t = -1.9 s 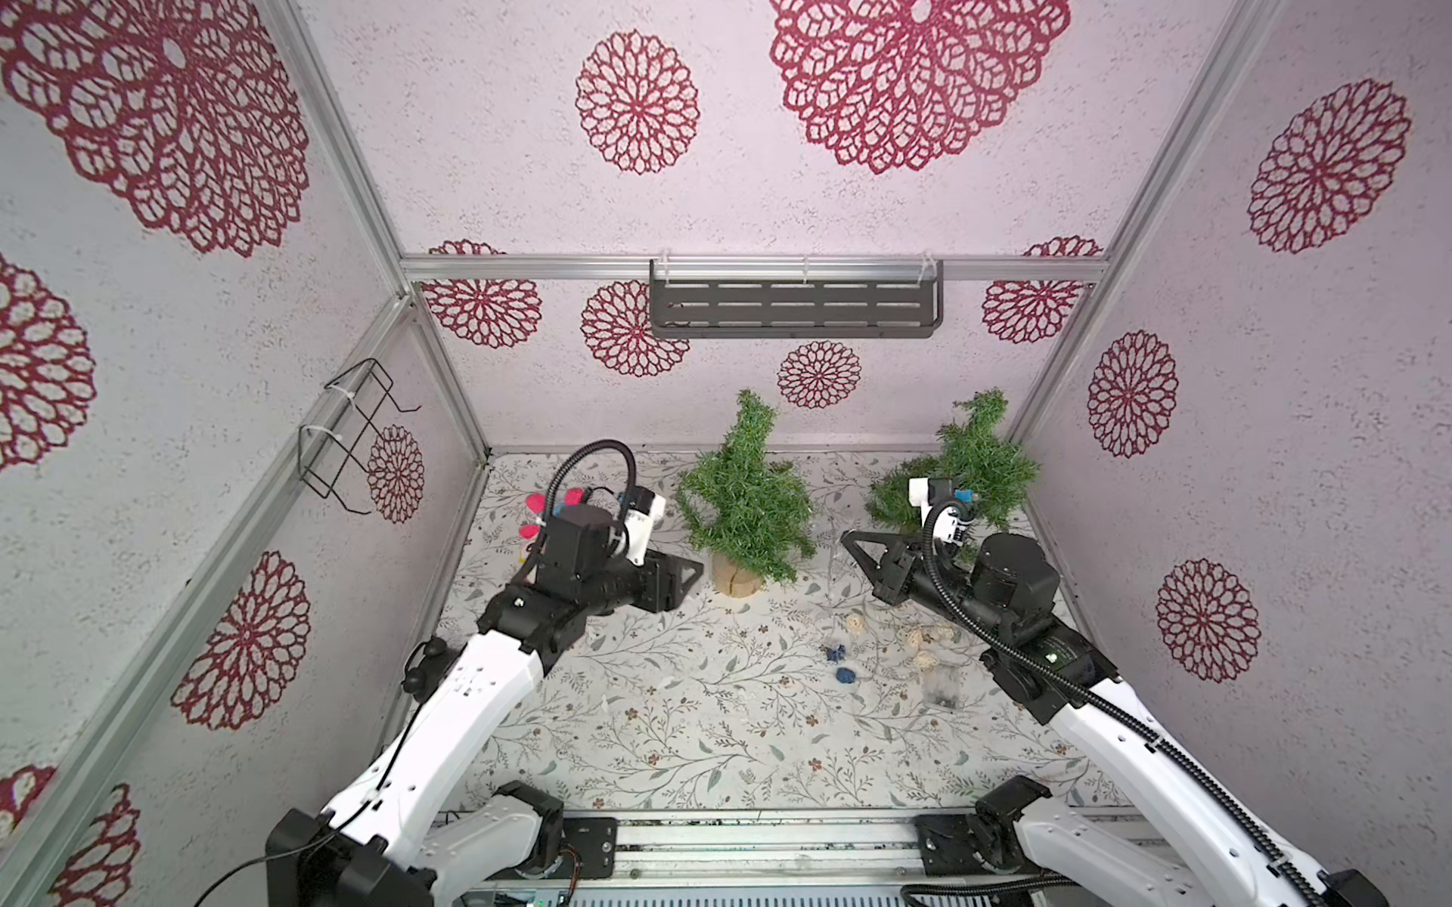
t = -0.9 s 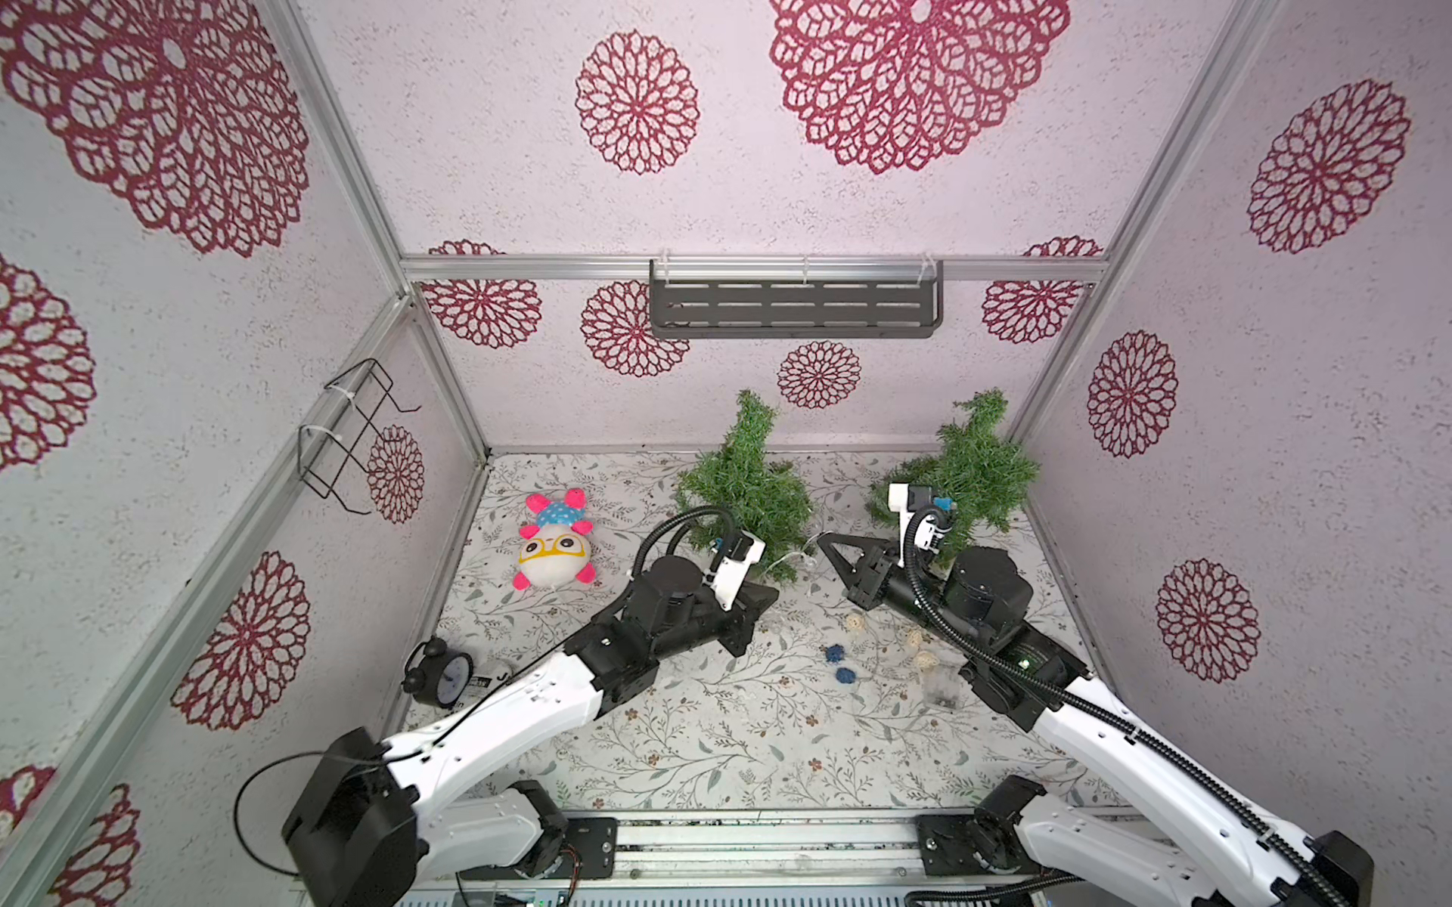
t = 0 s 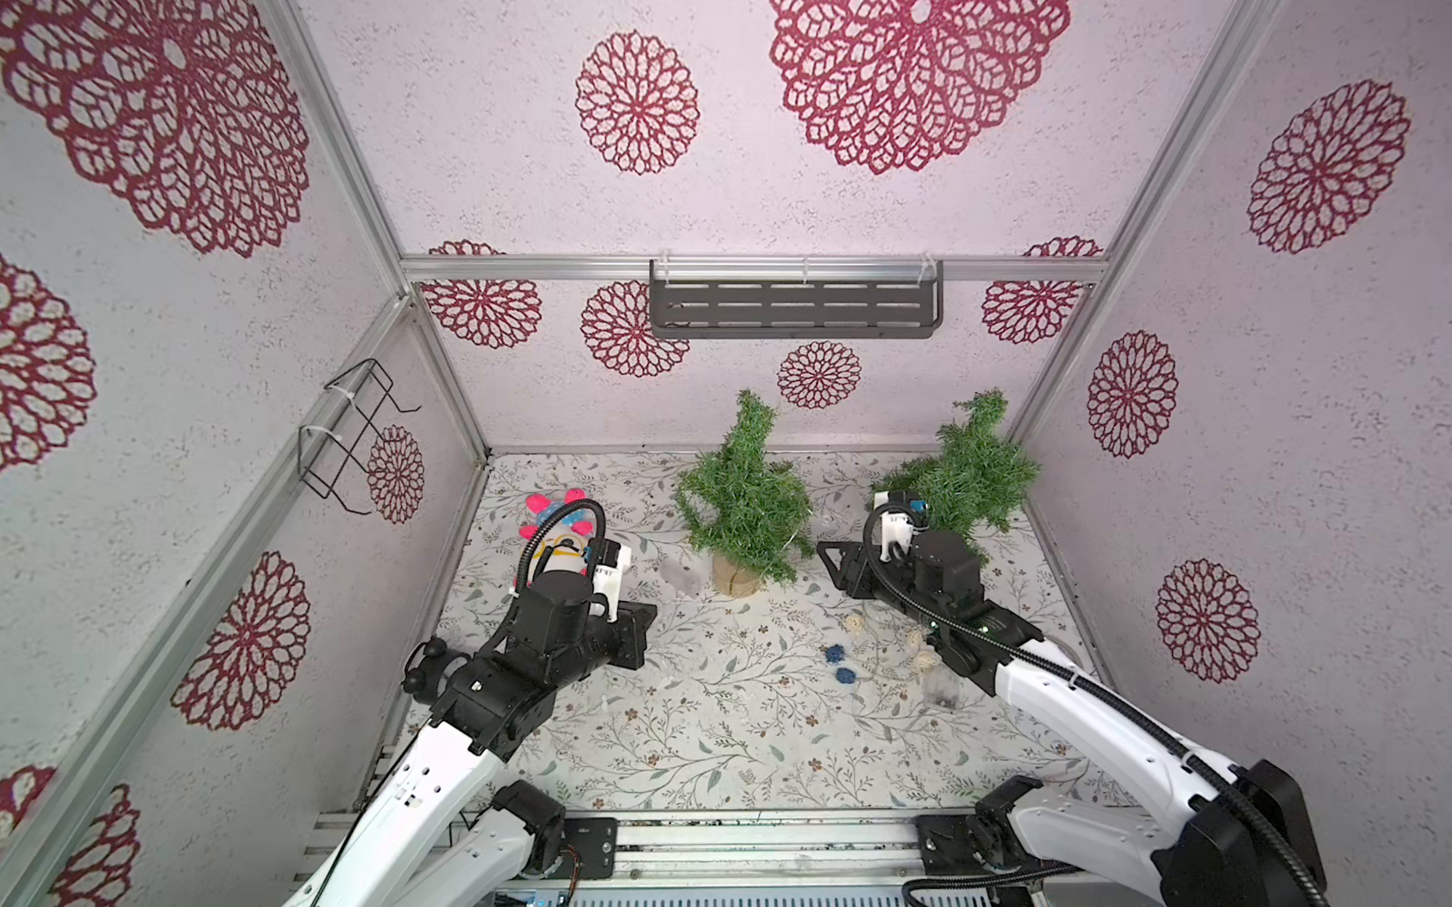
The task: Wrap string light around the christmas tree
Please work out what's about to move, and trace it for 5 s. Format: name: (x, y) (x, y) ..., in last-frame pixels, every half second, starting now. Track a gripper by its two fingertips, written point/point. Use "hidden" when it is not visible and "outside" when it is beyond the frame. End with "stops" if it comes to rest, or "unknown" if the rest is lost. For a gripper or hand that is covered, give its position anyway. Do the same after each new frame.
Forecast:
thin wire string light: (731, 583) (731, 577) (731, 575) (721, 570) (714, 528) (713, 492) (708, 488) (700, 472) (699, 466) (713, 465) (724, 464)
robot's left gripper: (654, 611)/(655, 611) (667, 622)/(668, 622) (668, 619)/(670, 619) (620, 602)/(621, 602) (601, 539)/(603, 539) (606, 476)/(608, 475) (606, 463)/(607, 463) (616, 436)/(618, 436) (634, 414)/(636, 415) (669, 392)/(671, 392) (696, 387)/(697, 388)
robot's right gripper: (818, 547)/(839, 549) (792, 514)/(807, 520) (815, 531)/(816, 532) (800, 538)/(811, 543) (825, 499)/(845, 504) (801, 474)/(826, 477) (777, 472)/(814, 467) (734, 452)/(777, 437) (723, 452)/(758, 437) (725, 471)/(751, 457) (782, 477)/(806, 461)

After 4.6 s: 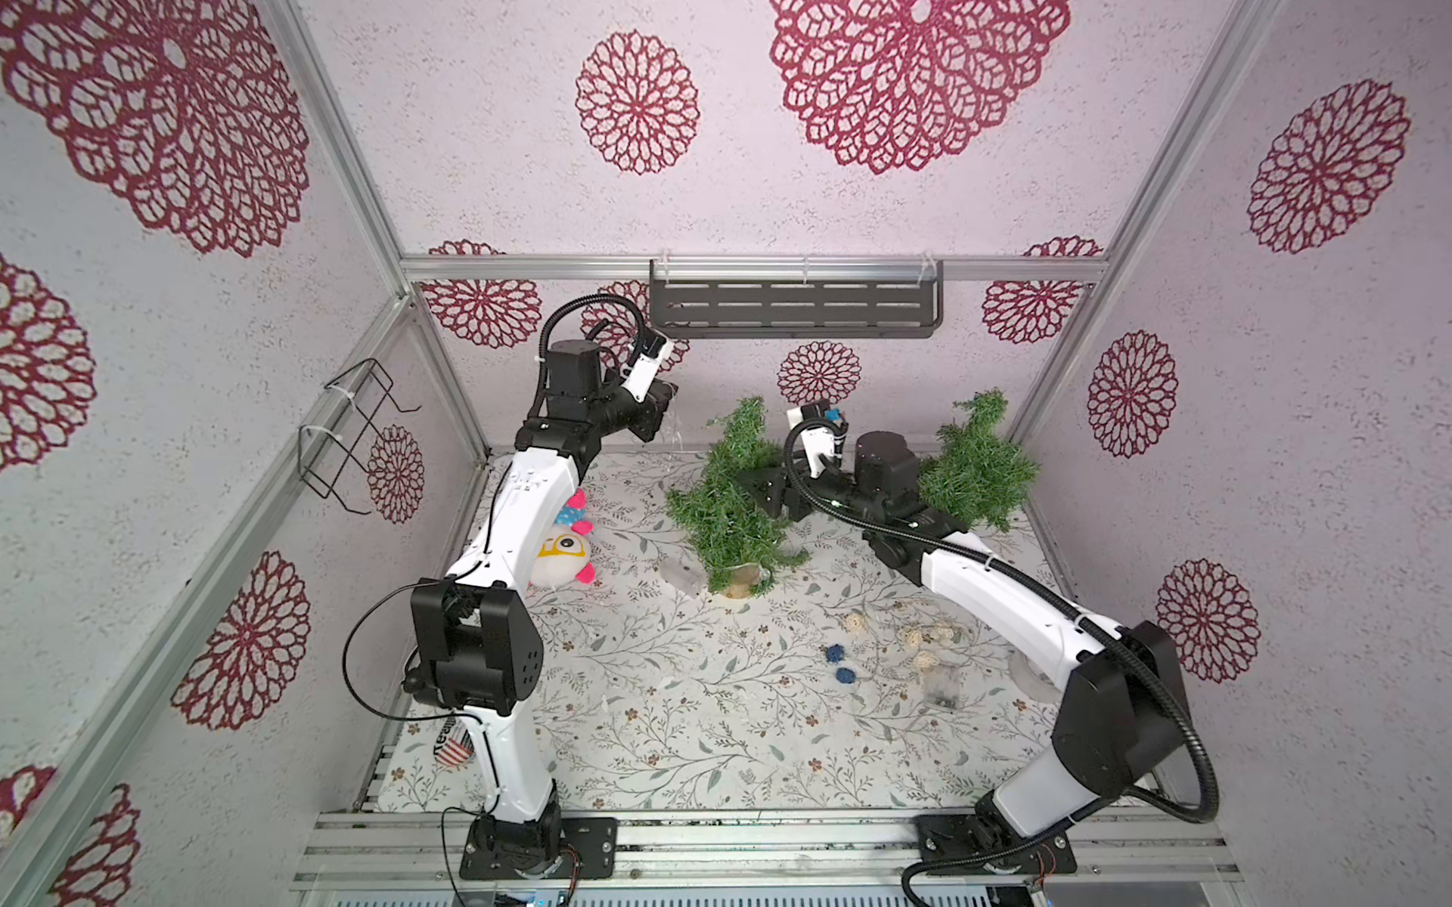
thin wire string light: (717, 465) (726, 464) (734, 463) (740, 463) (741, 464) (742, 465) stops
robot's left gripper: (674, 389)/(676, 390) (699, 387)/(700, 388) (701, 379)/(702, 380) (727, 381)/(728, 382) (742, 371)/(743, 372) (744, 373)/(745, 374) (739, 388)/(740, 389) (747, 375)/(748, 376) (764, 378)/(765, 379) (760, 380)/(765, 388) (730, 371)/(750, 396)
robot's right gripper: (740, 476)/(767, 461) (789, 474)/(813, 459) (811, 425)/(824, 422) (767, 417)/(787, 413) (737, 394)/(757, 381) (750, 411)/(751, 411) (810, 388)/(812, 388) (779, 405)/(805, 392) (733, 419)/(756, 399) (763, 410)/(764, 410) (825, 383)/(827, 382)

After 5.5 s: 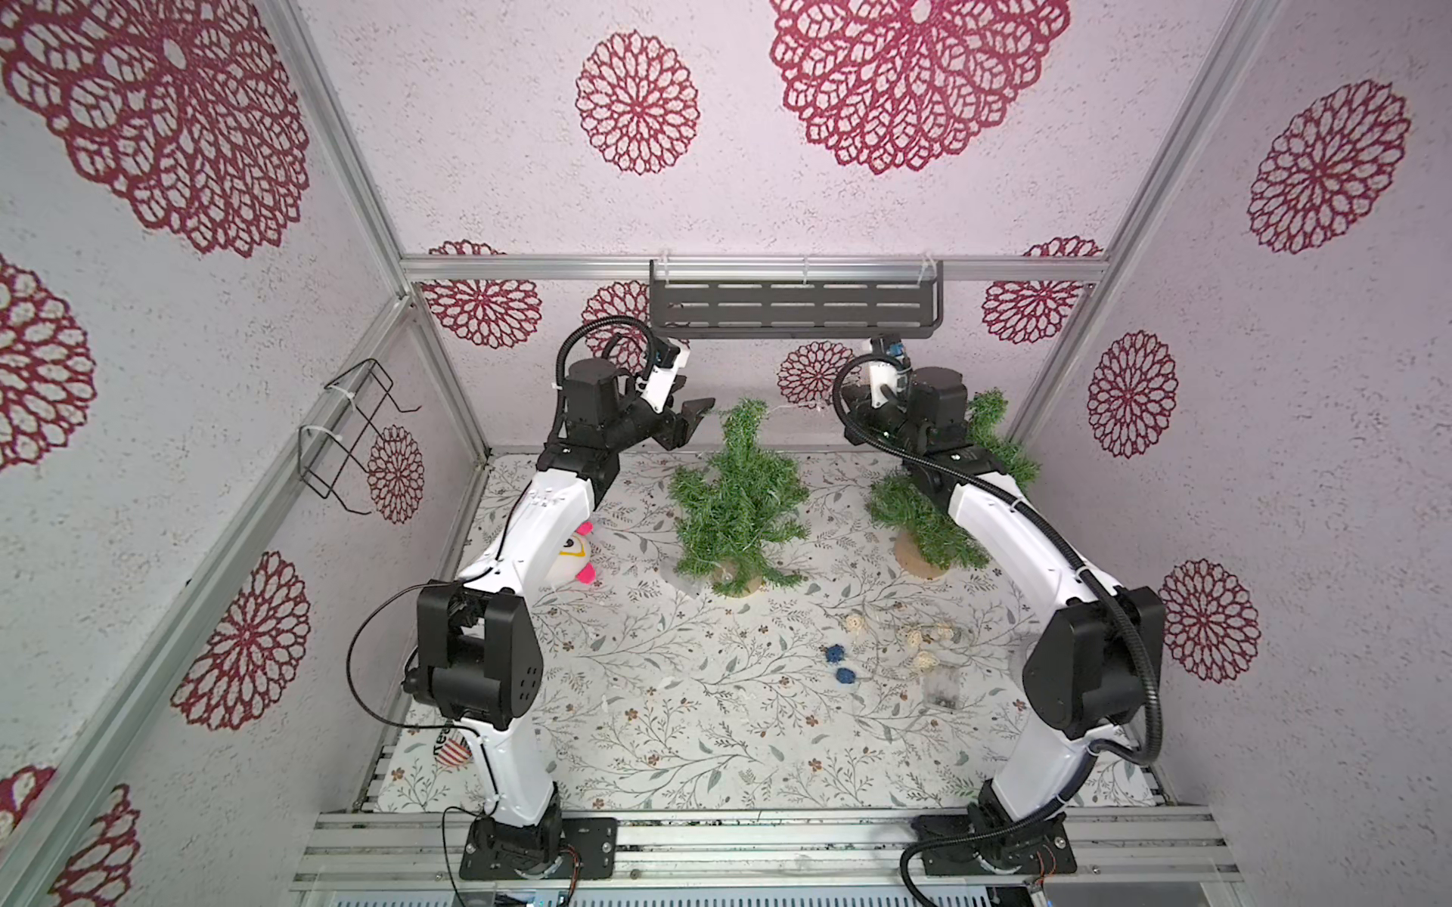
thin wire string light: (760, 463) (762, 481) (760, 503) (762, 511) (762, 512) (762, 513) (762, 514) (762, 515) (756, 521) (736, 500) (735, 499)
robot's left gripper: (686, 381)/(714, 402) (649, 443)/(683, 451) (690, 544)/(728, 554) (755, 572)/(790, 591) (786, 571)/(803, 581) (791, 565)/(802, 573) (772, 562)/(797, 580) (778, 576)/(790, 586) (734, 561)/(744, 568) (695, 502)/(705, 507) (698, 506)/(708, 511)
robot's right gripper: (846, 389)/(848, 389) (820, 466)/(822, 465) (774, 538)/(775, 538) (781, 539)/(782, 539) (777, 535)/(778, 535) (776, 537)/(777, 537) (771, 539)/(771, 539) (768, 537)/(769, 538) (793, 520)/(805, 528) (788, 519)/(802, 524) (753, 514)/(774, 506)

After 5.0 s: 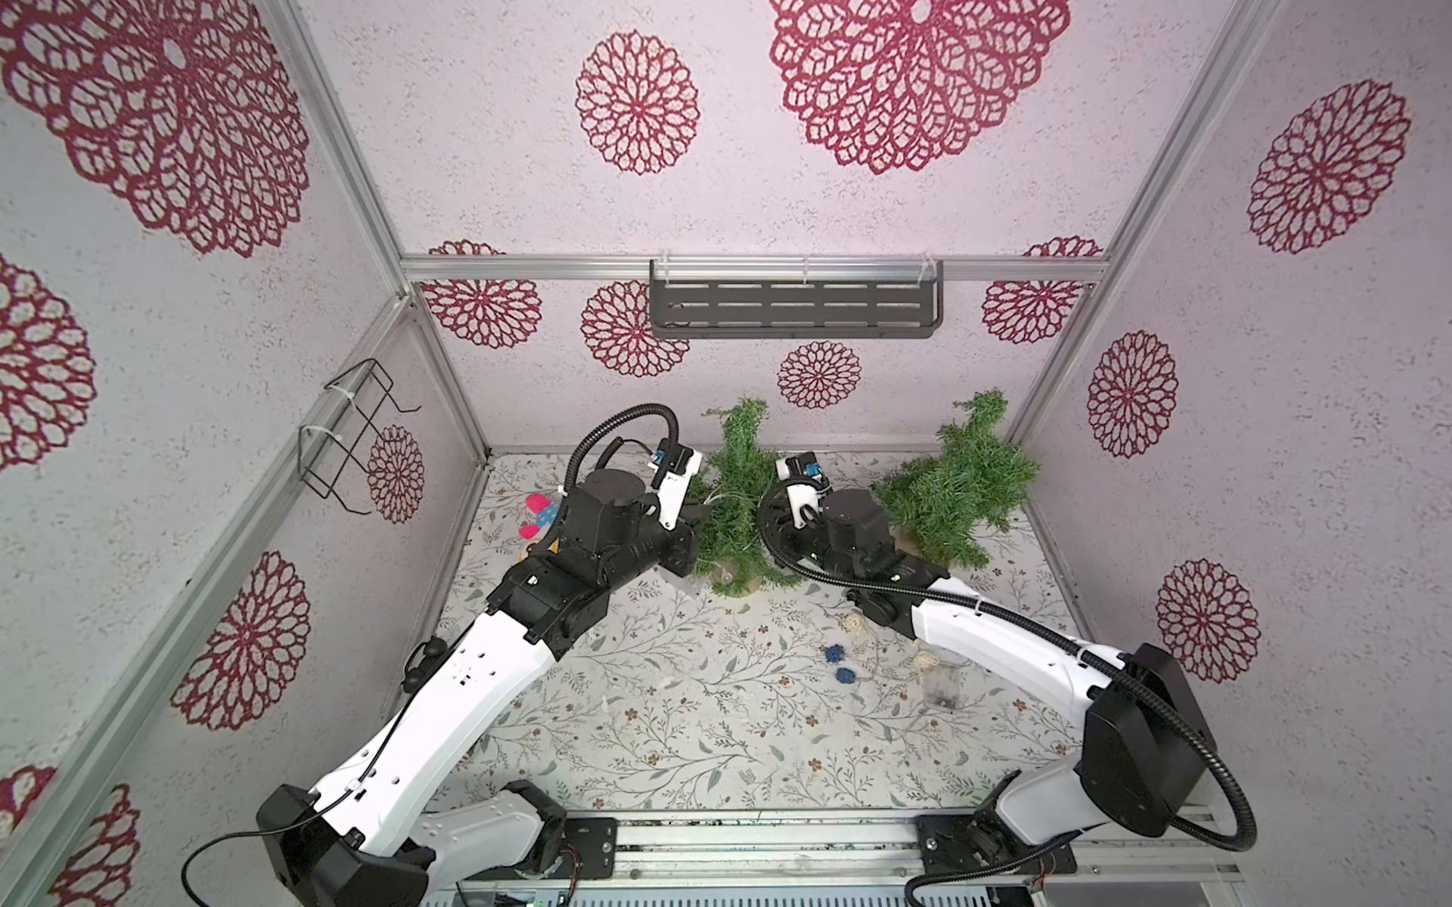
thin wire string light: (735, 499) (726, 497) (726, 494) (733, 497) (744, 488) (746, 493) (745, 505) (750, 506) (759, 519) stops
robot's left gripper: (698, 506)/(708, 511) (689, 501)/(699, 506) (693, 500)/(703, 505) (707, 508)/(716, 512) (722, 496)/(731, 501) (712, 499)/(721, 503) (709, 531)/(718, 535) (716, 553)/(730, 558) (679, 539)/(716, 548) (734, 550)/(758, 555) (755, 554)/(759, 555)
robot's right gripper: (753, 512)/(773, 504) (745, 514)/(767, 501) (743, 496)/(765, 479) (768, 488)/(769, 486) (789, 472)/(790, 471) (776, 497)/(781, 493) (774, 516)/(775, 515) (764, 488)/(765, 486) (781, 540)/(782, 539) stops

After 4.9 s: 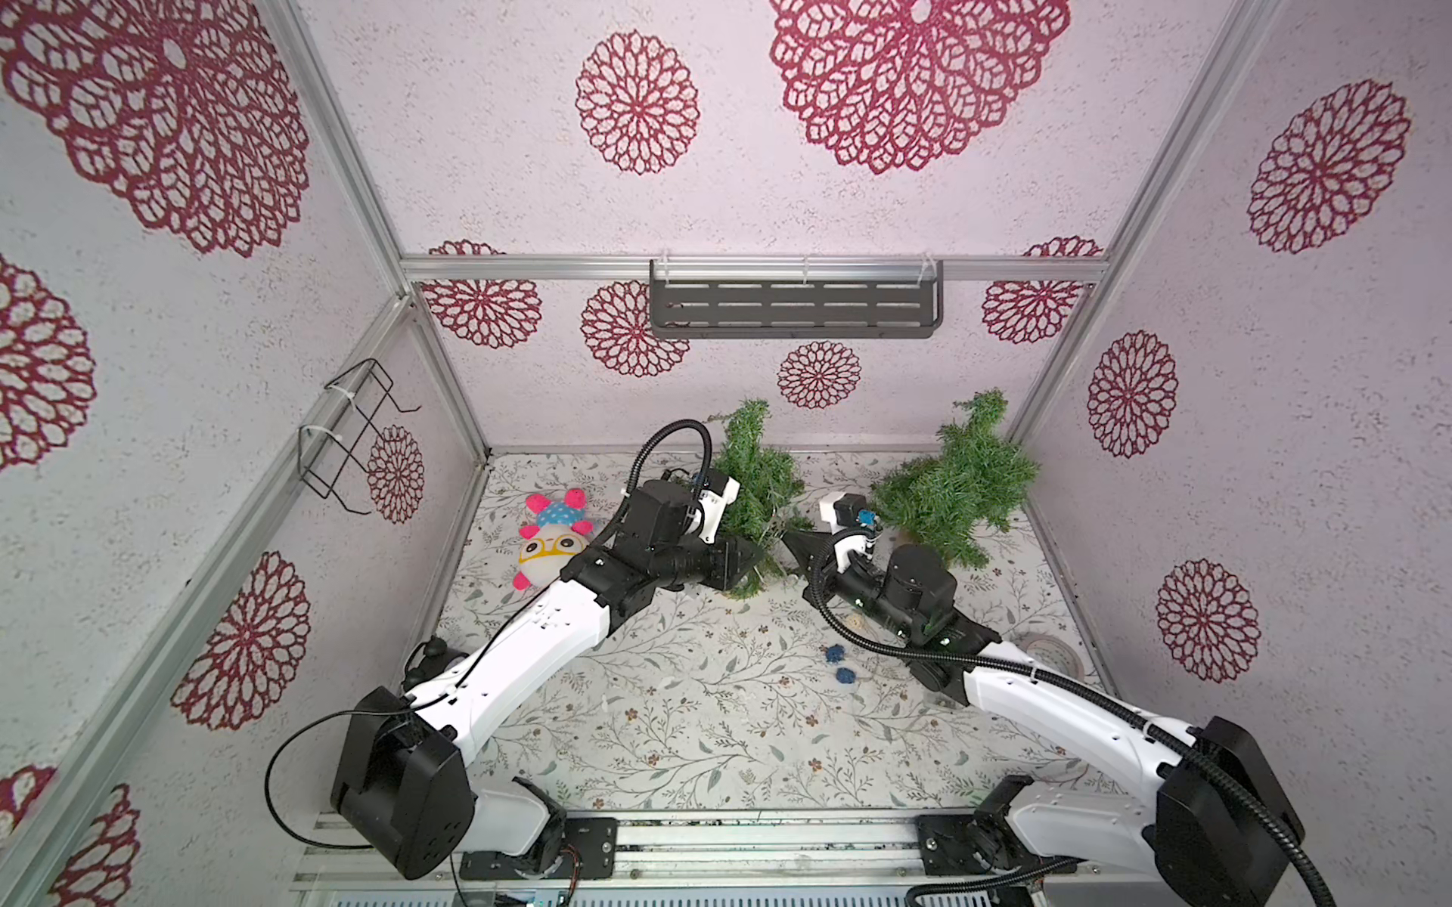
thin wire string light: (765, 526) (769, 533) (762, 544) (746, 544) (740, 540) (728, 515) stops
robot's left gripper: (754, 554)/(763, 556) (735, 538)/(736, 538) (725, 537)/(727, 537) (715, 528)/(716, 528) (700, 505)/(702, 505) (669, 468)/(670, 468) (688, 452)/(689, 451) (701, 440)/(706, 440) (680, 457)/(713, 456) (658, 488)/(699, 491) (635, 580)/(673, 579)
robot's right gripper: (783, 534)/(784, 533) (834, 535)/(835, 534) (826, 540)/(827, 539) (799, 534)/(800, 534) (793, 536)/(795, 535) (785, 536)/(786, 535) (784, 537)/(786, 536) (788, 545)/(789, 544) (788, 555)/(814, 539) (773, 511)/(815, 490) (722, 494)/(760, 471)

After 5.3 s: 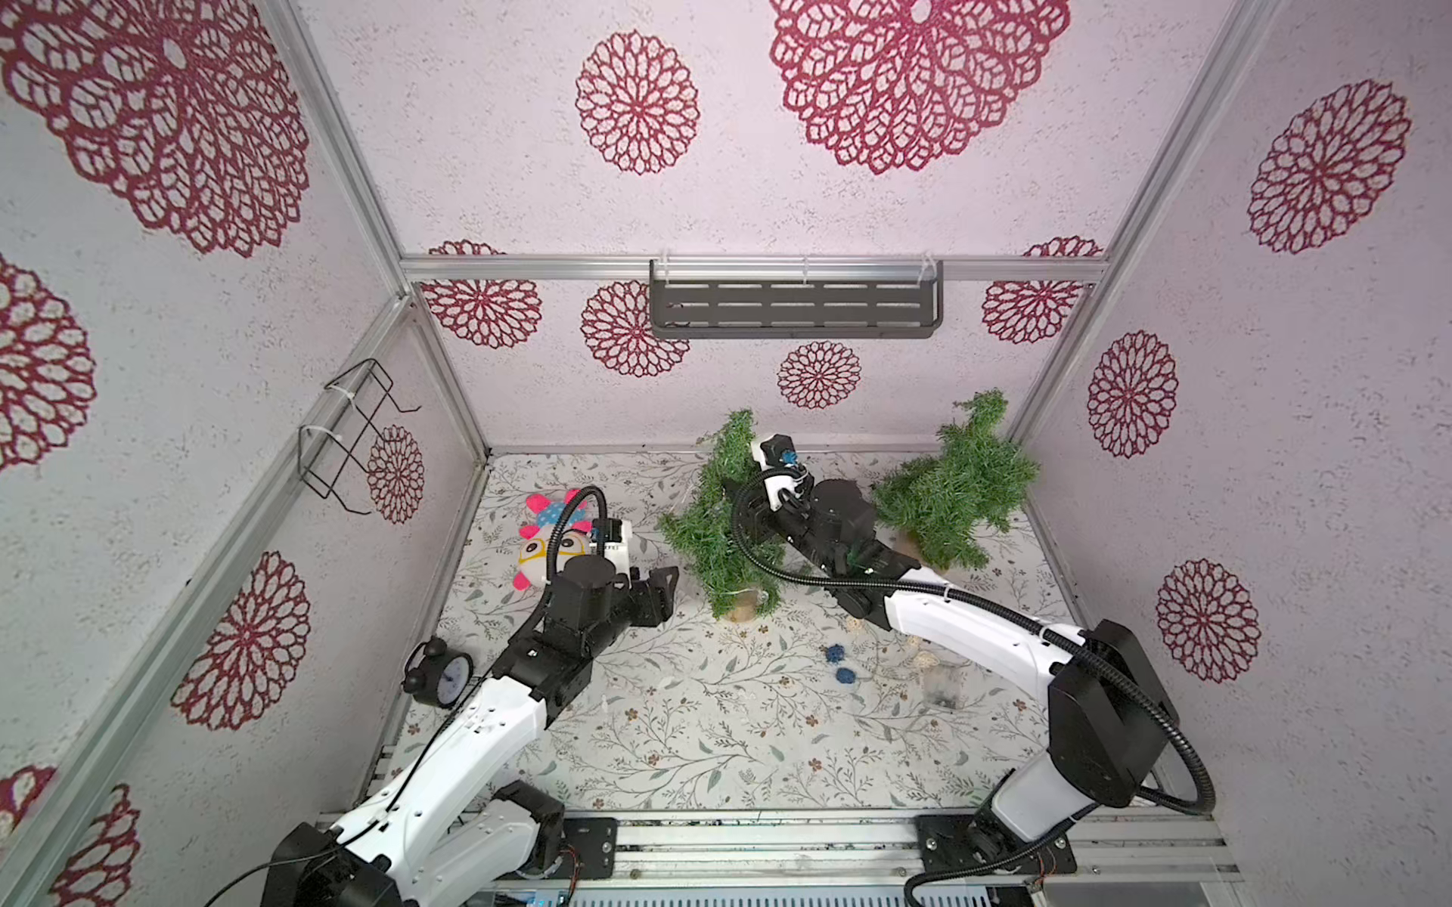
small christmas tree: (728, 519) (724, 509) (717, 497) (711, 483) stops
thin wire string light: (735, 510) (730, 500) (724, 488) (718, 474) stops
blue and cream ball string light: (894, 655) (894, 655) (894, 655) (894, 655) (894, 655) (894, 655) (894, 655) (892, 654) (882, 646) (872, 639) (864, 633)
robot's left gripper: (639, 573)/(676, 572) (645, 578)/(681, 577) (641, 576)/(677, 575) (633, 574)/(670, 572) (637, 573)/(674, 573) (651, 578)/(690, 583) (702, 586)/(743, 600) (690, 572)/(717, 577) (670, 615)/(704, 621) (702, 609)/(744, 628) (775, 629)/(812, 655)
robot's right gripper: (723, 481)/(749, 465) (729, 475)/(738, 469) (717, 457)/(725, 451) (711, 430)/(720, 426) (703, 448)/(739, 428) (751, 476)/(794, 456) (854, 577)/(893, 584) (849, 637)/(878, 645) (771, 624)/(772, 624) (779, 561)/(781, 561) (788, 546)/(789, 546)

